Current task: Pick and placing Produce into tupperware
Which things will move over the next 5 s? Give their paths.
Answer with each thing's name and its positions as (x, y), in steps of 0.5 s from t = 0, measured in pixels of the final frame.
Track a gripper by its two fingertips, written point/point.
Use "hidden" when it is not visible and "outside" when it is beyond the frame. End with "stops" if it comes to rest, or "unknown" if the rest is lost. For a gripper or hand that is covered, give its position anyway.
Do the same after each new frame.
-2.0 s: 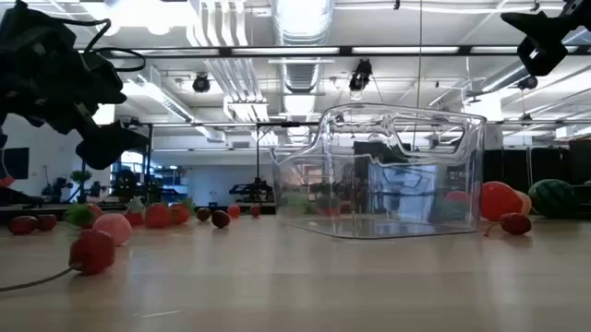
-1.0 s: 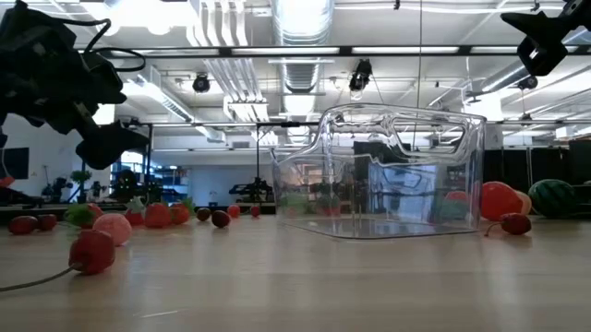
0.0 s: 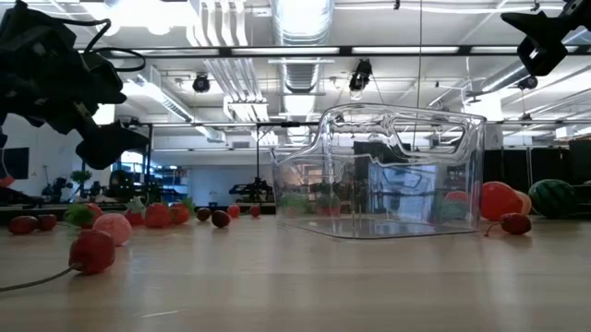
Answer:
robot's right gripper: outside/(501, 19) outside/(482, 17) outside/(469, 14) outside outside (454, 14)/(475, 29) (497, 109)/(532, 105) (544, 155)/(586, 150) (550, 168)/(589, 161) (532, 167)/(571, 164) (528, 188)/(582, 181)

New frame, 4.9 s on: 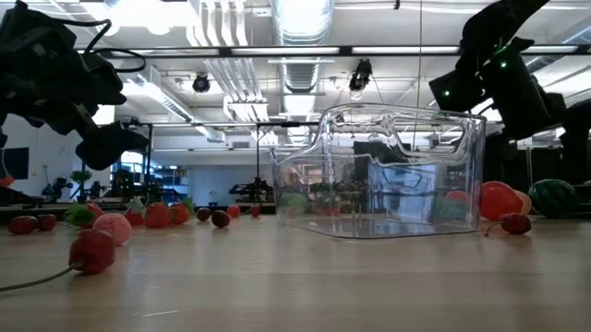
striped green toy watermelon: (552, 198) (557, 198) (560, 198) (552, 198) (549, 197) (531, 193) (513, 189) (429, 145) (364, 110) (358, 121) (371, 169)
robot's right gripper: (533, 184)/(587, 176) (539, 198)/outside (547, 205)/outside (541, 212)/outside (541, 212)/(589, 203) (538, 211)/(585, 203) (499, 200)/(538, 193) (419, 155)/(450, 153) (345, 97)/(369, 109) (347, 105)/(371, 121) (330, 91)/(362, 104)

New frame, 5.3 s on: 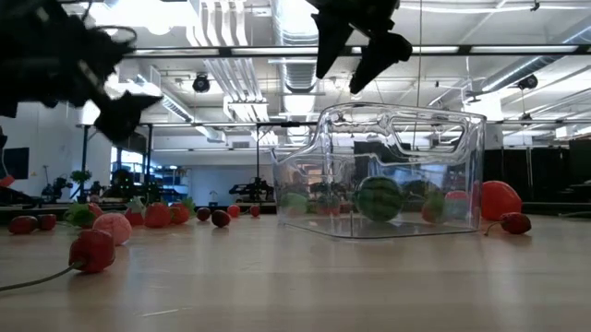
red strawberry with green leaves: (85, 216) (85, 216) (85, 216) (85, 216) (85, 216) (85, 216) (81, 216) (83, 216) (85, 215) (180, 147) (285, 119)
robot's left gripper: (163, 103)/(141, 62) (164, 17)/outside (157, 21)/outside (162, 72)/(169, 48) (76, 149)/(98, 141) (77, 187)/(102, 184) (70, 216)/(89, 222) (79, 220)/(92, 223) (84, 218)/(93, 220) (211, 138)/(219, 132) (296, 130)/(302, 119)
robot's right gripper: (321, 79)/(353, 93) (321, 79)/(353, 93) (316, 81)/(349, 95) (304, 68)/(333, 83) (323, 80)/(351, 89) (325, 81)/(351, 89) (329, 83)/(355, 90) (329, 83)/(355, 90) (329, 83)/(355, 90) (327, 68)/(354, 75) (362, 34)/(394, 41)

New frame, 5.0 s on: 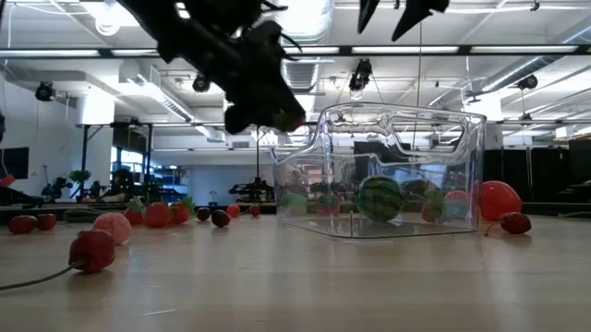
red strawberry with green leaves: (285, 119) (328, 174) (354, 207) stops
large round red apple: (457, 203) (457, 203) (457, 203) (457, 203) (457, 203) (457, 203) (465, 202) (475, 202) (478, 202) (474, 198) (439, 165)
robot's left gripper: (296, 130)/(302, 119) (318, 140)/(332, 117) (248, 137)/(264, 123) (188, 110)/(205, 91) (179, 105)/(197, 84) (181, 114)/(200, 95) stops
robot's right gripper: (362, 34)/(394, 41) (391, 33)/(420, 39) (418, 73)/(451, 72) (442, 131)/(477, 121) (448, 169)/(486, 165) (440, 185)/(474, 187) (447, 200)/(481, 198) (465, 202)/(500, 198) (473, 203)/(499, 199) (470, 199)/(493, 197) (427, 166)/(451, 167)

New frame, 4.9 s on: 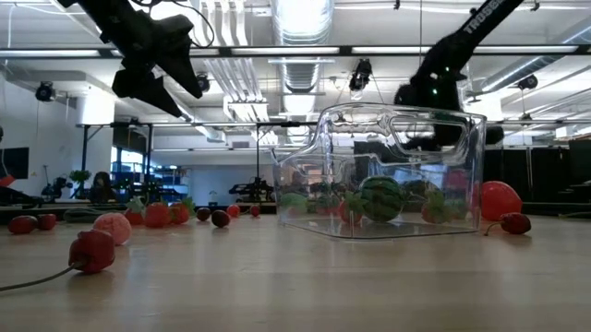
large round red apple: (456, 182) (368, 97) (354, 115) (322, 200) stops
robot's left gripper: (181, 113)/(200, 98) (182, 113)/(199, 98) (182, 113)/(199, 99) (184, 117)/(189, 105) (207, 139)/(219, 135) (235, 168)/(244, 168) (228, 189)/(239, 190) (230, 199)/(241, 200) (228, 206)/(237, 207) (228, 210)/(234, 211) (225, 214)/(231, 215)
robot's right gripper: (444, 177)/(467, 177) (358, 89)/(382, 100) (352, 96)/(389, 109) (321, 48)/(365, 64) outside/(382, 17) outside outside stops

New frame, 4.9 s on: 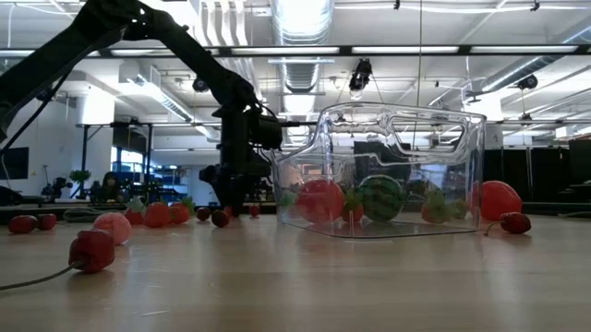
small red cherry tomato: (231, 211) (238, 182) (278, 119) (304, 113) (316, 145) (341, 219) (352, 219) stops
robot's left gripper: (225, 214)/(231, 215) (226, 201)/(231, 201) (284, 114)/(287, 109) (300, 132)/(299, 126) (328, 129)/(334, 119) (316, 110)/(329, 81) (310, 96)/(324, 62) stops

